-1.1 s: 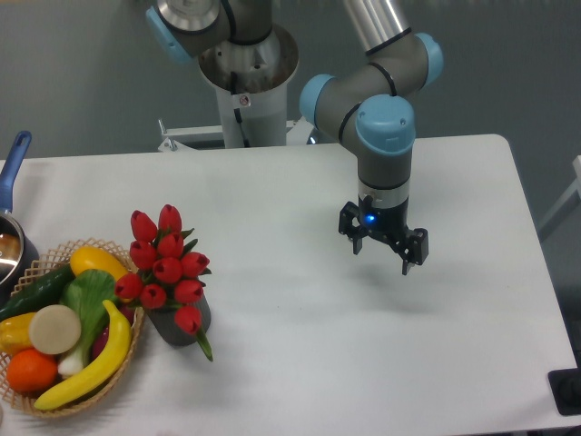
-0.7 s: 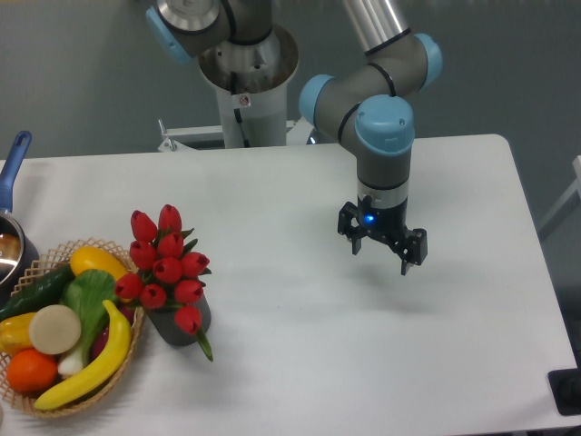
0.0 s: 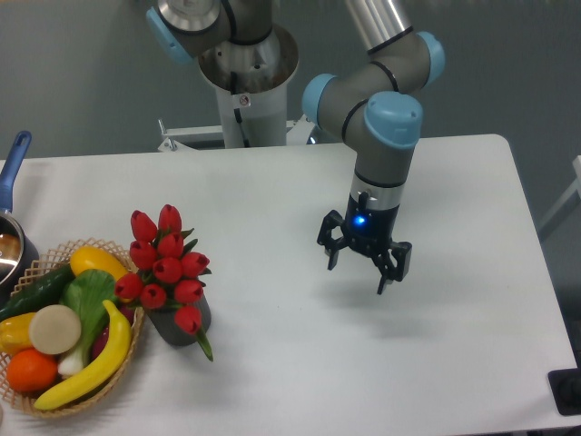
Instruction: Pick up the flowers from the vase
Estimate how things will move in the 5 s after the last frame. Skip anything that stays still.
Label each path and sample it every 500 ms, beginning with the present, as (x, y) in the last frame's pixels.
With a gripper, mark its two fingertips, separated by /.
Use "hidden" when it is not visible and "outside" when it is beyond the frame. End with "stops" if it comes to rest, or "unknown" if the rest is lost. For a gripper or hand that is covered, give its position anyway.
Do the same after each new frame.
bunch of red tulips: (167, 271) (167, 271) (167, 271) (167, 271) (167, 271) (165, 271) (159, 271) (166, 259) (183, 243) (224, 222) (288, 223)
gripper: (376, 288)/(331, 266) (319, 297)/(273, 265) (249, 279)/(209, 240) (207, 281)/(172, 238) (188, 291)/(155, 246) (165, 293)/(151, 274) (158, 279)/(158, 279) (161, 270)/(161, 270) (168, 262)/(168, 262) (198, 246)/(197, 246) (269, 238)/(268, 237)

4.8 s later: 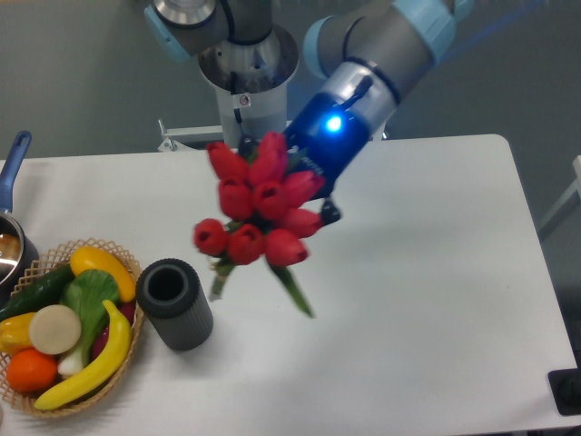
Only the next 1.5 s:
bunch of red tulips: (260, 208) (322, 242) (352, 267) (354, 280)
gripper: (233, 240)/(232, 239) (315, 261)/(314, 261) (356, 268)/(354, 267) (366, 284)/(364, 283)

